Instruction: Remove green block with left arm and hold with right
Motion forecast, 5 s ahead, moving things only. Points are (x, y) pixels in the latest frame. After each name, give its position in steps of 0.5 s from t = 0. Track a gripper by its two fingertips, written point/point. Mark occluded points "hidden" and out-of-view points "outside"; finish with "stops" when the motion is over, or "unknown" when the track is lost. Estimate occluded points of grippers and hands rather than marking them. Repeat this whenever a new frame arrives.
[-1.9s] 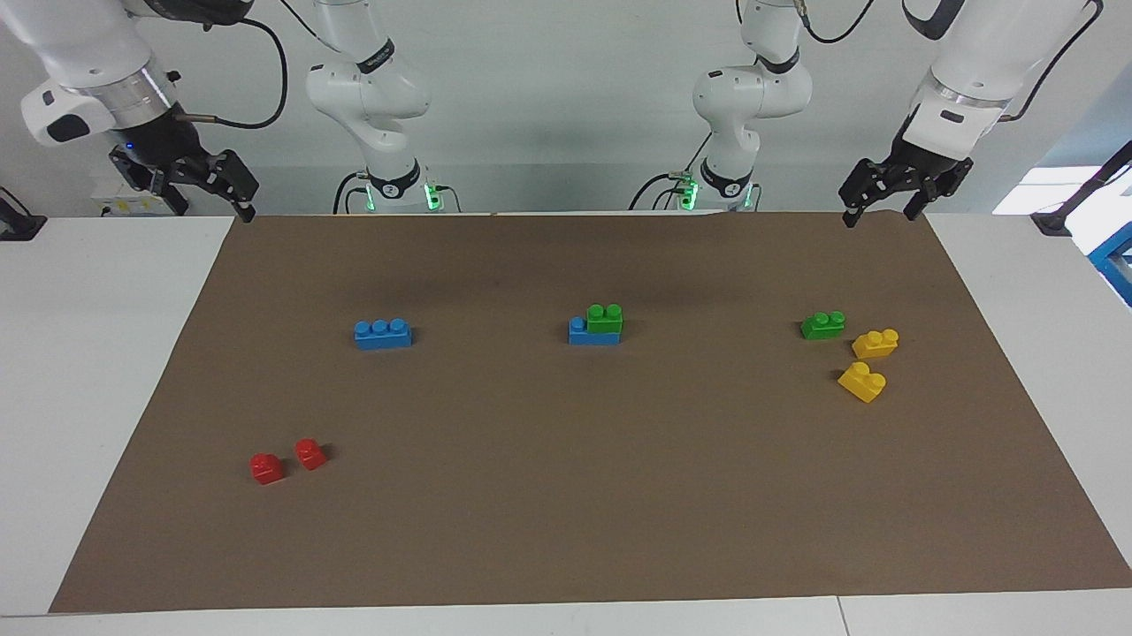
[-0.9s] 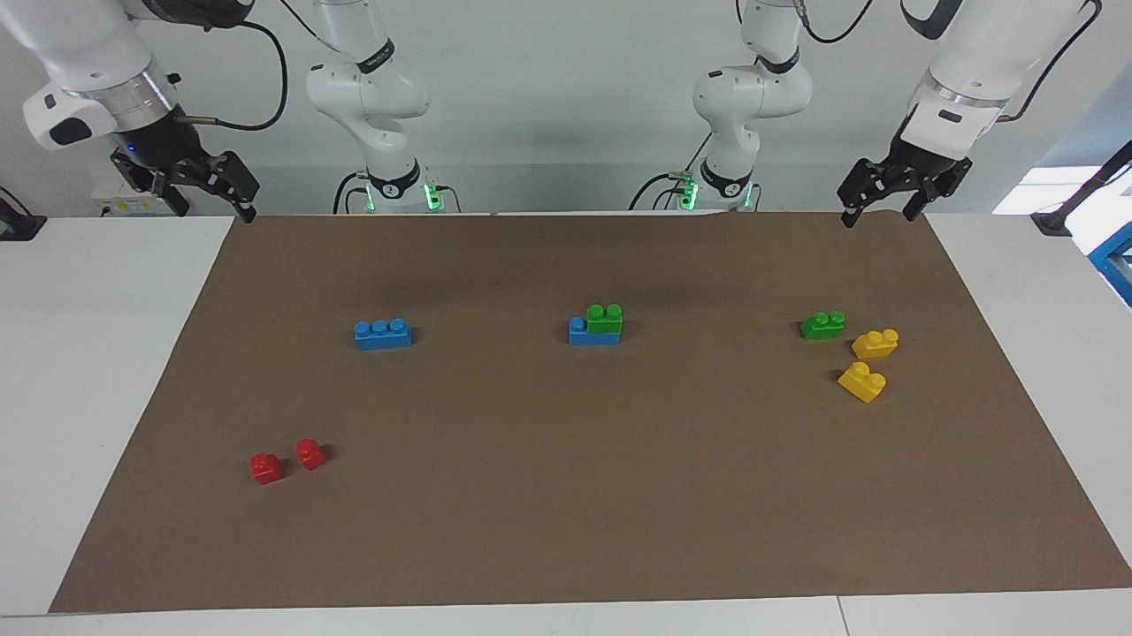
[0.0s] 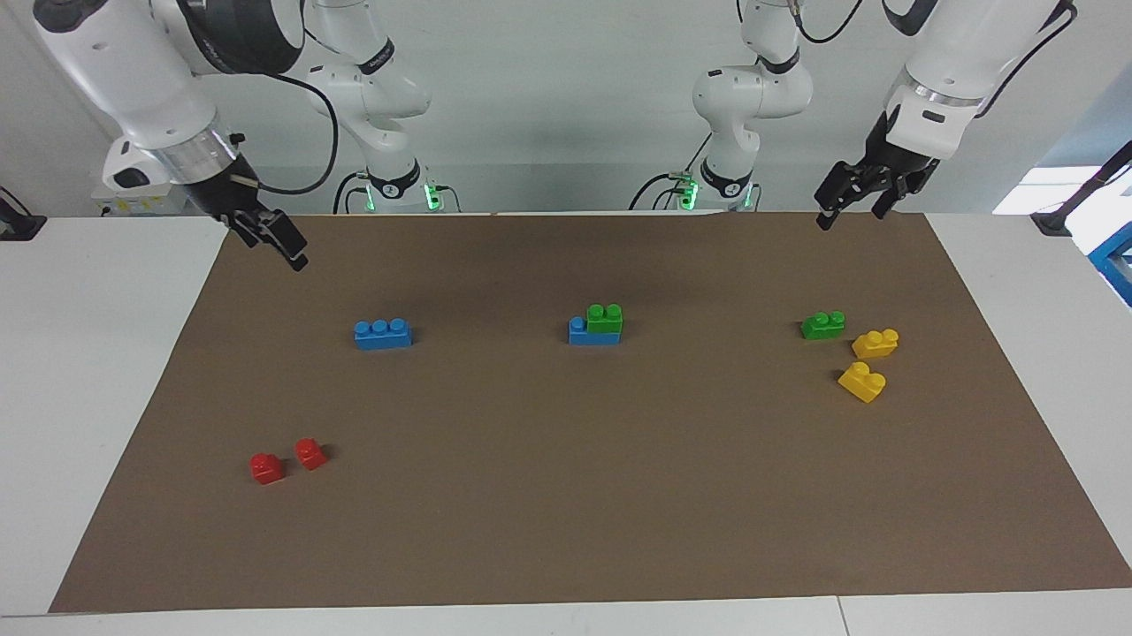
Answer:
robot's left gripper: (812, 226)/(860, 213) (754, 254)/(781, 226) (703, 280)/(708, 245) (667, 311)/(658, 272) (651, 315)/(638, 277) (629, 319)/(615, 281) (618, 320)/(605, 284) (617, 324)/(604, 288) stops
robot's right gripper: (287, 252)/(323, 277) (378, 269)/(392, 308) (433, 287)/(430, 335) (493, 304)/(490, 349) (522, 297)/(523, 339) (546, 293)/(548, 332) (563, 313)/(563, 350) (569, 318)/(569, 353) (577, 316)/(576, 352) (582, 319)/(583, 351) (585, 330)/(585, 343)

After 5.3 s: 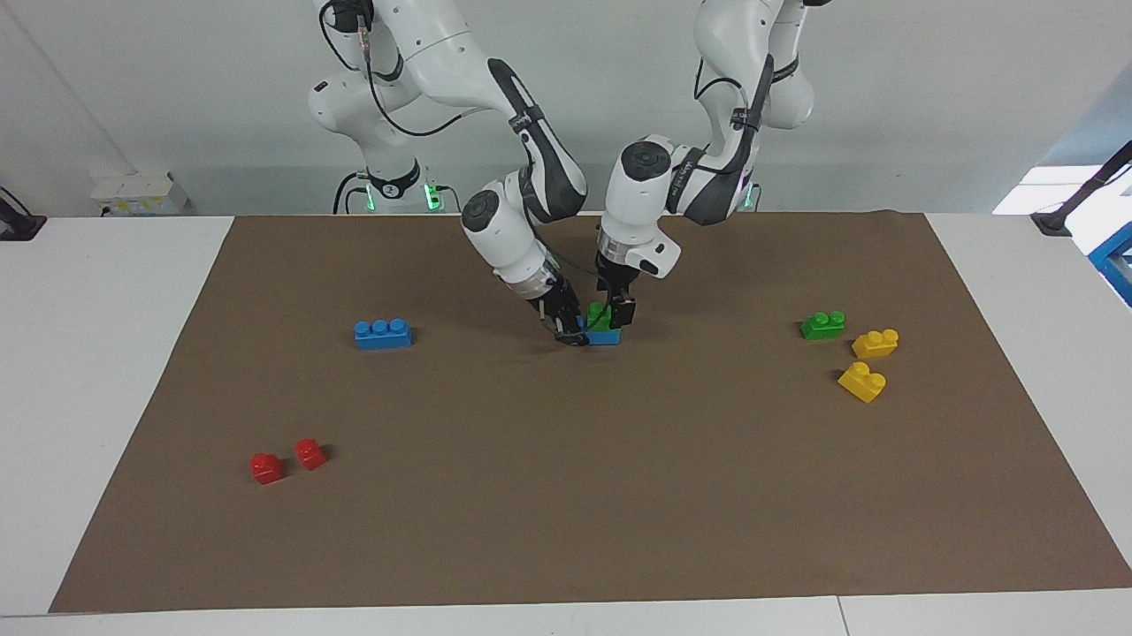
green block: (605, 318) (606, 315) (617, 297) (694, 282) (755, 302) (772, 333) (784, 356) stops
long blue block: (594, 332) (594, 332) (594, 332) (581, 334) (481, 337) (426, 352) (398, 369) (396, 381) stops
robot's left gripper: (613, 327)/(603, 300) (613, 326)/(608, 312) (630, 306)/(623, 292) (705, 293)/(702, 278) (764, 315)/(767, 301) (779, 354)/(784, 341) (791, 370)/(797, 358) (790, 373)/(798, 361) (806, 381)/(824, 350) (835, 354)/(870, 332) (857, 272)/(911, 263)
robot's right gripper: (585, 330)/(586, 343) (585, 330)/(586, 343) (584, 331)/(586, 344) (574, 335)/(575, 348) (470, 339)/(472, 355) (401, 357)/(402, 372) (390, 371)/(391, 386) (389, 384)/(390, 399) (385, 389)/(386, 404) (385, 389)/(387, 404) (390, 363)/(394, 399)

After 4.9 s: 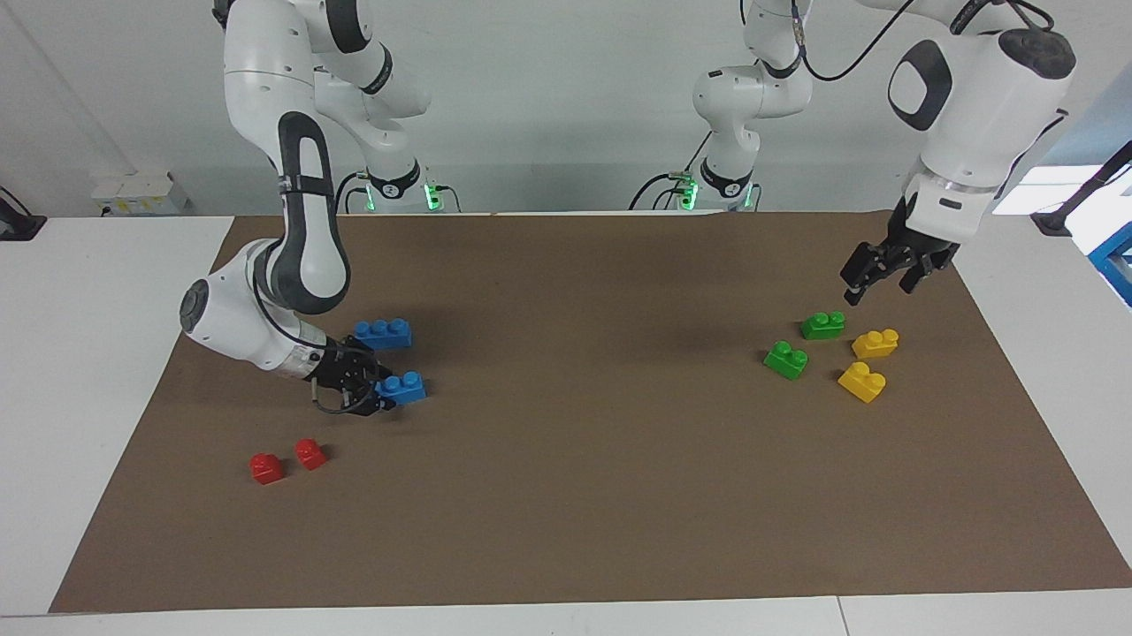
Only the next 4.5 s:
robot's left gripper: (854, 300)/(905, 289) (862, 232)/(921, 228) (864, 210)/(925, 206) stops
robot's right gripper: (389, 377)/(393, 405) (369, 316)/(375, 357) (318, 255)/(331, 288) (259, 231)/(299, 245) (239, 208)/(296, 213) (251, 199)/(312, 204) (236, 198)/(299, 206) (235, 198)/(299, 207) (230, 205)/(295, 211) (229, 206)/(295, 212)

